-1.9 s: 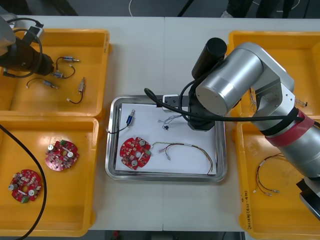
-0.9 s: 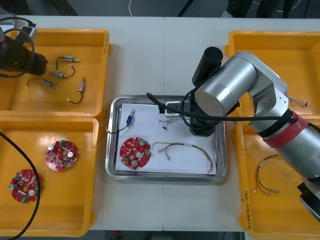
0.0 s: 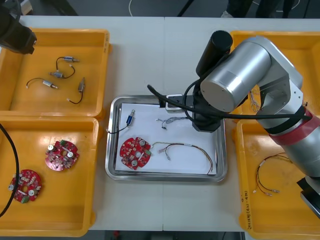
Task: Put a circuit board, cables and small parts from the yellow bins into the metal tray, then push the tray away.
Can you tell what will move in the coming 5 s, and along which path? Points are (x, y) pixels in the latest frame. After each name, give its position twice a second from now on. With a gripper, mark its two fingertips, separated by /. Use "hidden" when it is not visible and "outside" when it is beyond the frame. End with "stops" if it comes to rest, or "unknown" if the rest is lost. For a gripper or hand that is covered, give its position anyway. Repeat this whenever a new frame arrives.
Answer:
small brass solenoid valve with wire: hidden (33, 46) (83, 58) hidden hidden hidden hidden (140, 121) stops
robot's left gripper: (32, 53)/(28, 52) (44, 51)/(39, 51) (92, 63)/(88, 61) (125, 91)/(120, 90) (137, 108)/(132, 106) (143, 119)/(139, 117) (145, 123)/(141, 121) (151, 126)/(138, 120) (148, 120)/(134, 114) (131, 97)/(114, 94) (95, 88)/(77, 87)
robot's right gripper: (198, 125)/(198, 109) (218, 97)/(222, 79) (243, 83)/(253, 67) (275, 95)/(291, 84) (291, 105)/(311, 99) (305, 119)/outside (309, 127)/outside (309, 138)/outside (308, 141)/outside (307, 141)/outside (291, 133)/(308, 131)

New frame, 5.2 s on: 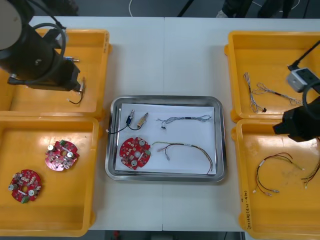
grey bundled cable: (183, 120) (183, 120) (183, 120) (183, 120) (183, 120) (183, 118) (182, 116) (181, 115) (180, 110) (181, 101) (182, 89)
small brass solenoid valve with wire: (140, 121) (140, 121) (140, 121) (140, 121) (140, 121) (139, 120) (138, 119) (138, 118) (137, 114) (138, 104) (141, 91)
metal tray: (166, 139) (166, 139) (166, 139) (166, 139) (166, 139) (166, 137) (165, 135) (165, 133) (164, 128) (165, 118) (166, 104)
round red circuit board: (135, 153) (135, 153) (135, 153) (135, 153) (135, 153) (135, 152) (134, 151) (134, 149) (134, 145) (135, 134) (137, 119)
small blue solenoid valve with wire: (126, 122) (126, 122) (126, 122) (126, 122) (126, 122) (126, 121) (125, 120) (124, 119) (123, 116) (125, 106) (127, 91)
multicoloured wire harness: (185, 152) (185, 152) (185, 152) (185, 152) (185, 152) (185, 151) (184, 149) (183, 146) (183, 142) (183, 131) (183, 117)
robot's left gripper: (78, 90)/(60, 89) (41, 99)/(23, 98) (23, 110)/(4, 110) (12, 117)/outside stops
robot's right gripper: (274, 130)/(290, 125) (226, 143)/(237, 129) (197, 154)/(202, 136) (175, 171)/(176, 153) (170, 184)/(170, 167) (170, 186)/(169, 169) (170, 184)/(169, 167) (169, 175)/(169, 170) (169, 170)/(168, 165) (170, 158)/(170, 153) (169, 142)/(169, 138)

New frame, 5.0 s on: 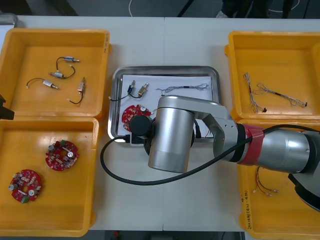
grey bundled cable: (182, 89) (183, 78) (184, 67) (182, 62) (183, 53) (183, 46) (183, 43) stops
small brass solenoid valve with wire: (141, 91) (142, 78) (144, 67) (142, 63) (143, 54) (144, 47) (145, 43) stops
metal tray: (166, 104) (165, 92) (166, 80) (164, 74) (165, 65) (165, 58) (166, 55) stops
round red circuit board: (137, 119) (137, 105) (138, 93) (137, 88) (138, 79) (139, 71) (139, 67) stops
small blue solenoid valve with wire: (127, 91) (129, 79) (131, 67) (130, 62) (131, 54) (131, 46) (132, 43) stops
multicoloured wire harness: (183, 117) (183, 105) (183, 94) (182, 88) (182, 78) (182, 70) (183, 67) stops
robot's right gripper: (169, 142)/(169, 138) (169, 128)/(169, 124) (168, 116)/(168, 112) (167, 109)/(167, 105) (168, 99)/(169, 95) (167, 90)/(167, 86) (168, 87)/(168, 81) (169, 94)/(171, 79) (174, 92)/(178, 75) (190, 88)/(198, 71) (213, 90)/(229, 80)

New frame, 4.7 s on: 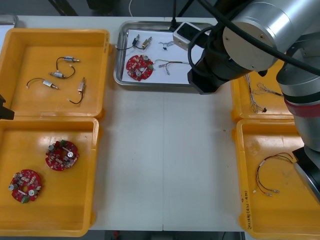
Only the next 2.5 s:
robot's right gripper: (195, 85)/(207, 71) (229, 91)/(245, 85) (277, 104)/(296, 103) (303, 124)/outside (308, 133)/outside (308, 134)/outside

